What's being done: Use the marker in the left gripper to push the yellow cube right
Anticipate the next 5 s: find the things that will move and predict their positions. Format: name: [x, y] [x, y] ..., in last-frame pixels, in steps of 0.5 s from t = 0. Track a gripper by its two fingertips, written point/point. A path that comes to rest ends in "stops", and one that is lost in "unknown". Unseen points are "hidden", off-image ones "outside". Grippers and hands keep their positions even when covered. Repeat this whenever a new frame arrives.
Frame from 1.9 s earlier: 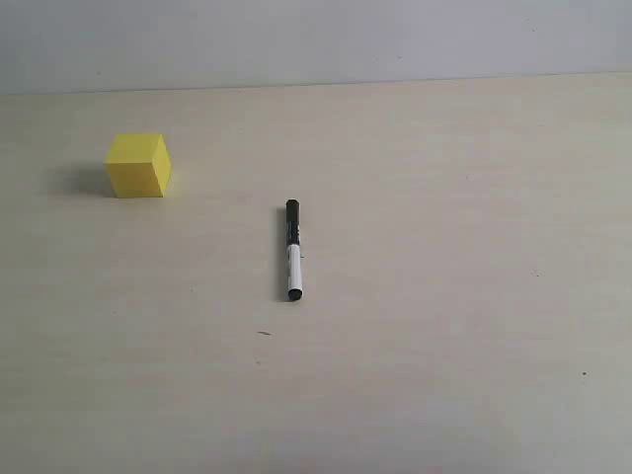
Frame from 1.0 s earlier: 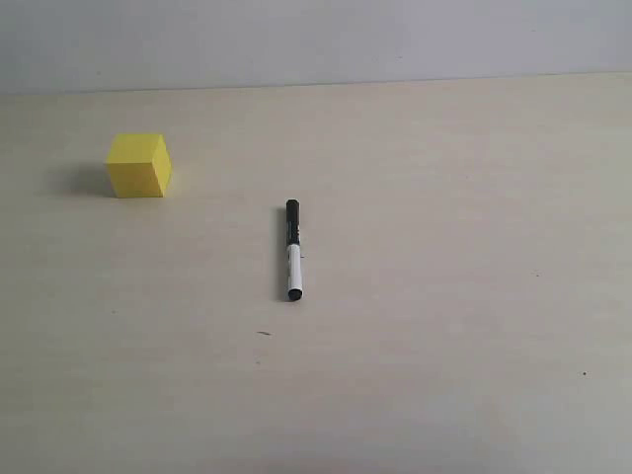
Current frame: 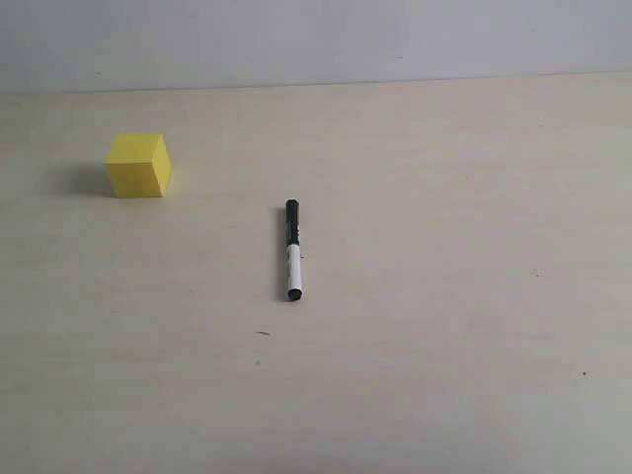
robot's left gripper: outside outside [37, 41]/[38, 41] [232, 219]/[232, 219] [292, 242]/[296, 243] [280, 248]/[316, 254] [281, 244]/[317, 250] [264, 256]/[317, 265] [269, 253]/[321, 262] [269, 258]/[318, 267] [274, 253]/[291, 257]

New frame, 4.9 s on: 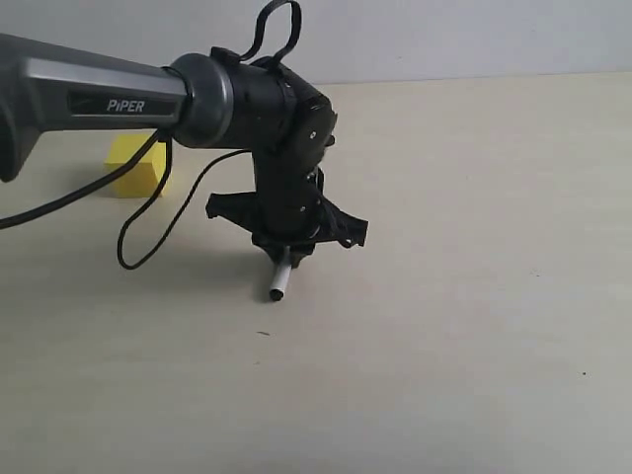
yellow cube: [138, 165] [138, 165] [138, 165] [138, 165] [138, 165] [138, 165] [138, 165] [138, 165] [138, 165] [138, 165] [179, 165]
black and white marker: [289, 252] hidden hidden hidden [11, 173] [31, 176] [37, 176] [29, 178] [35, 178] [43, 169] [89, 168]
robot's left gripper: [280, 260]/[297, 264] [105, 73]/[129, 79] outside outside outside [24, 173]/[22, 187] [46, 170]/[44, 183] [22, 177]/[20, 190] [26, 179]/[23, 192] [35, 169]/[34, 182] [46, 169]/[45, 183]

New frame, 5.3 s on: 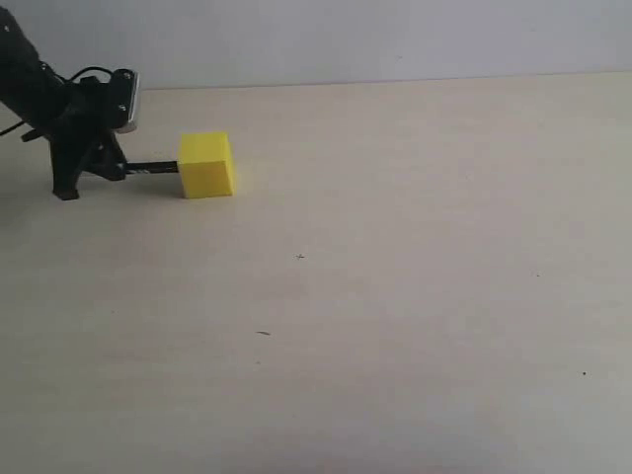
yellow cube: [206, 165] [217, 165] [269, 162] [275, 161] [286, 159] [289, 158] [289, 158] [295, 158] [337, 161] [370, 162] [379, 164]
black and white marker: [120, 169] [134, 177] [172, 166] [170, 164] [182, 165] [179, 169] [177, 169] [187, 167] [243, 165] [288, 168] [297, 163]
robot's left gripper: [123, 169]/[119, 182] [131, 178]/[128, 191] [148, 162]/[147, 175] [207, 157]/[206, 170] [187, 163]/[186, 177] [178, 173]/[176, 186] [177, 171]/[176, 184] [204, 161]/[203, 175] [232, 163]/[231, 177] [288, 167]/[286, 182] [276, 159]/[276, 173]

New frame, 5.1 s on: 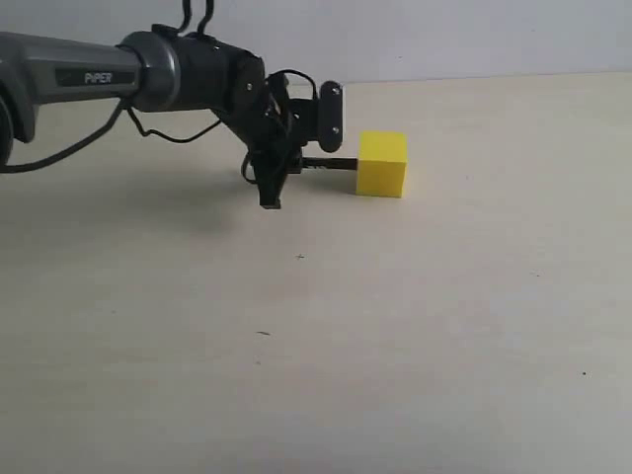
yellow cube: [381, 164] [417, 167] [433, 168] stops
black and white marker: [299, 162] [323, 174] [350, 182] [345, 169] [341, 156] [341, 148] [342, 143] [344, 137] [335, 150] [341, 142] [336, 152]
robot's left gripper: [305, 164]/[304, 178] [293, 169]/[292, 183] [346, 181]/[345, 196] [326, 168]/[326, 183] [337, 146]/[334, 161] [346, 137]/[343, 152] [339, 149]/[335, 163] [346, 134]/[343, 149] [334, 153]/[330, 167] [345, 139]/[342, 153] [339, 150]/[336, 165]

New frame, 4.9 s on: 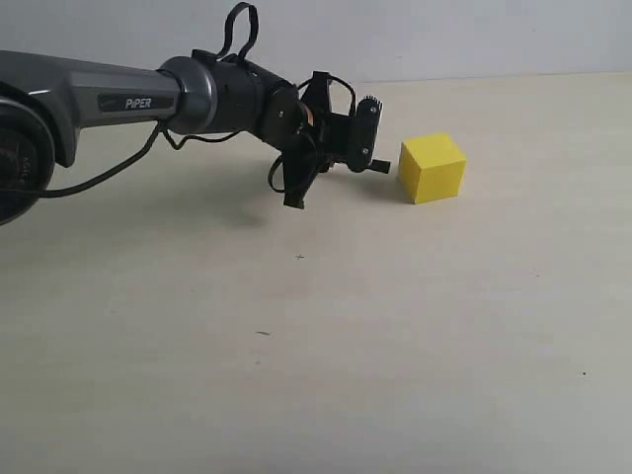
black and white marker: [334, 155] [345, 141] [288, 91] [223, 192] [310, 222] [312, 229] [298, 242] [300, 251] stops
robot's left gripper: [335, 155]/[331, 170] [345, 140]/[341, 155] [278, 99]/[285, 112] [217, 206]/[234, 211] [305, 237]/[326, 237] [301, 248]/[319, 247] [292, 256]/[310, 256] [292, 266]/[310, 266] [283, 266]/[322, 265] [282, 242]/[328, 247] [317, 208]/[362, 217]

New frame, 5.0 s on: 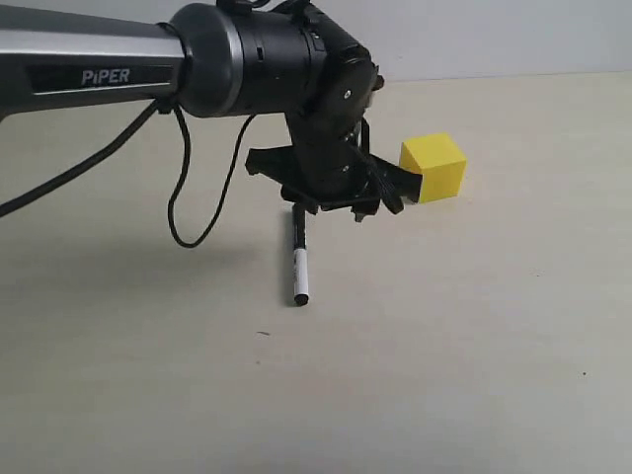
robot's left gripper: [317, 208]/[362, 217] [329, 178]/[330, 178] [327, 144]/[328, 144] [135, 118]/[135, 118] [101, 131]/[101, 131] outside outside outside outside outside outside

